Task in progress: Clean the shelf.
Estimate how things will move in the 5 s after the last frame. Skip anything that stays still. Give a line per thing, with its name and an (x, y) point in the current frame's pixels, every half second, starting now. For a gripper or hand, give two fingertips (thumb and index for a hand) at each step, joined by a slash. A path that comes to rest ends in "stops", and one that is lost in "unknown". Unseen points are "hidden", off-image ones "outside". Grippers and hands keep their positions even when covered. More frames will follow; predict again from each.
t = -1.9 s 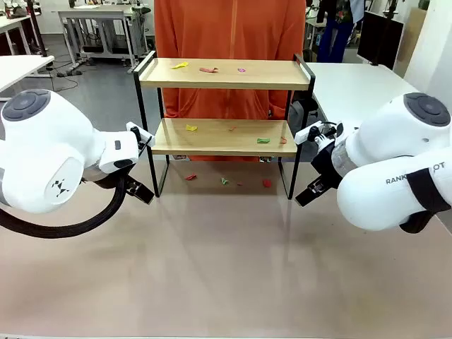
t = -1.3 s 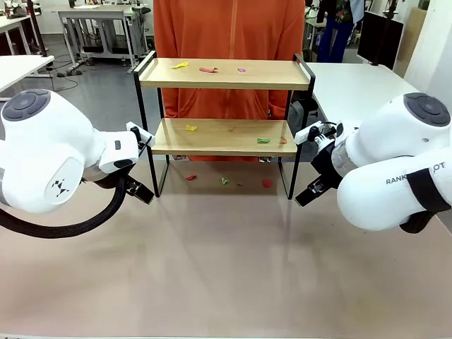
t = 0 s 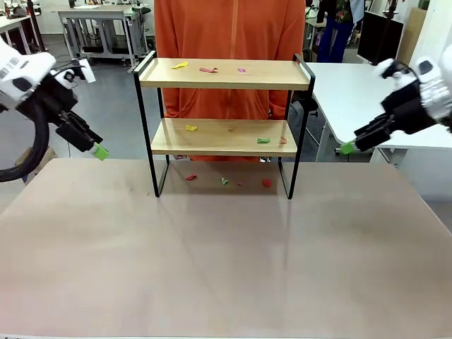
turquoise microfiber duster: hidden hidden hidden hidden hidden hidden hidden hidden hidden (290, 119) (331, 81)
hand on the right: outside outside outside outside outside outside outside outside outside (294, 125)/(288, 130) (344, 87)/(331, 104)
robot's left gripper: (107, 158)/(102, 143) (85, 164)/(91, 149) (87, 162)/(93, 147) (90, 162)/(95, 149) (108, 152)/(113, 139) (92, 144)/(105, 130) (80, 135)/(93, 122) (75, 127)/(89, 115) (75, 122)/(89, 112) stops
robot's right gripper: (353, 138)/(339, 150) (366, 145)/(362, 156) (366, 146)/(362, 158) (365, 146)/(363, 155) (362, 136)/(367, 146) (368, 130)/(376, 142) (380, 125)/(388, 137) (382, 120)/(392, 131) stops

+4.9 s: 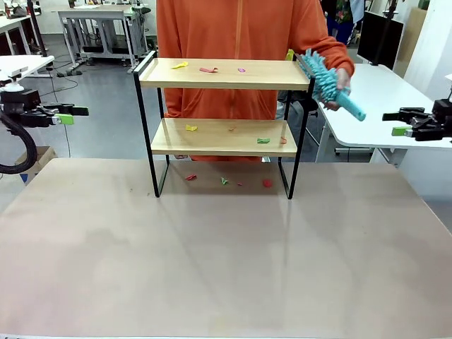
turquoise microfiber duster: (327, 83) (349, 76) (351, 76) (352, 76) (347, 76) stops
hand on the right: (340, 88)/(326, 105) (363, 83)/(348, 101) (366, 81)/(349, 100) (367, 81)/(349, 99) (364, 83)/(346, 101) stops
robot's right gripper: (383, 119)/(392, 131) (383, 119)/(392, 131) (383, 119)/(392, 131) (391, 118)/(400, 127) (424, 88)/(427, 92) (420, 61)/(405, 66) (410, 72)/(390, 76) (411, 76)/(391, 81) (398, 99)/(374, 102) (390, 106)/(365, 108) (381, 111)/(370, 111)

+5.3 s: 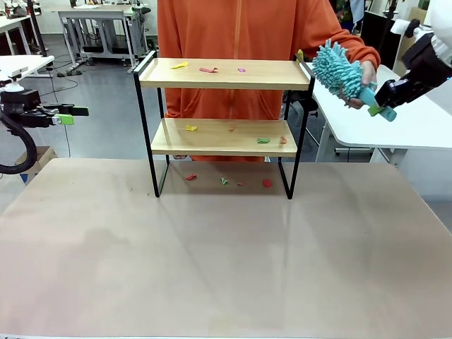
turquoise microfiber duster: (347, 76) (349, 74) (349, 75) (347, 82) (353, 88) (382, 118) (411, 147) (403, 184) (388, 208) stops
hand on the right: (364, 84)/(347, 102) (359, 93)/(344, 109) (351, 108)/(340, 122) outside outside outside outside outside outside (244, 127)/(241, 136) (231, 125)/(225, 132)
robot's right gripper: (377, 114)/(373, 114) (388, 109)/(384, 109) (390, 106)/(386, 107) (388, 110)/(384, 110) (388, 110)/(384, 110) (429, 125)/(424, 126) outside outside outside outside outside

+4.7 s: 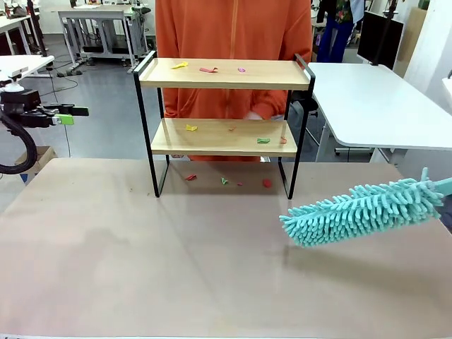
turquoise microfiber duster: (388, 208) (388, 208) (388, 208) (388, 208) (380, 205) (348, 186) (312, 162) (268, 144) (215, 135) (172, 127) (172, 127)
hand on the right: (244, 127)/(241, 136) (222, 123)/(215, 129) (199, 119)/(189, 122) (195, 119)/(185, 121) (196, 119)/(184, 121) outside outside outside outside outside outside
robot's right gripper: outside outside outside outside outside (421, 166)/(419, 169) (367, 157)/(364, 160) (337, 164)/(332, 167) (245, 159)/(239, 159) (187, 156)/(180, 155) (184, 150)/(177, 150)

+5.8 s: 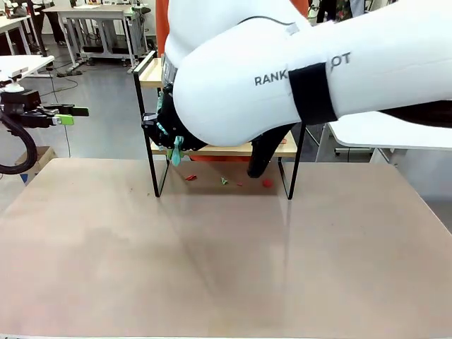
turquoise microfiber duster: (172, 126) (170, 123) (170, 123) (170, 128) (174, 128) (203, 127) (234, 128) (275, 129) (288, 129) (281, 129) (265, 133)
green paper scrap: hidden hidden (263, 141) (263, 141) (263, 141) (263, 141) (263, 141) hidden (270, 182) stops
orange paper scrap: (283, 140) (283, 140) (283, 140) (283, 140) (283, 140) hidden hidden hidden (304, 181) stops
robot's right gripper: (176, 157)/(170, 156) (165, 150)/(159, 148) (164, 154)/(158, 153) (166, 161)/(161, 160) (165, 160)/(160, 159) (194, 158)/(189, 156) (236, 164)/(231, 163) (282, 170)/(277, 168) (297, 168)/(291, 166) (293, 164)/(287, 162) (296, 162)/(290, 162)

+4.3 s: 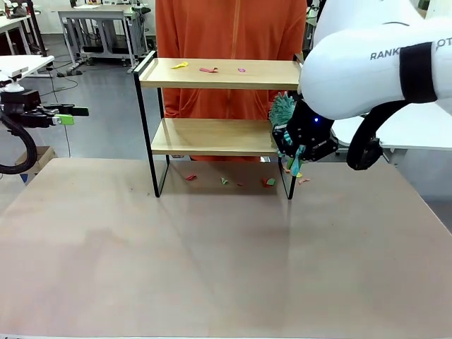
turquoise microfiber duster: (287, 131) (273, 127) (254, 142) (291, 195) (343, 224) (395, 231) (393, 232) stops
robot's right gripper: (294, 170)/(289, 168) (294, 160)/(288, 159) (300, 173)/(295, 173) (347, 211)/(345, 212) outside outside outside stops

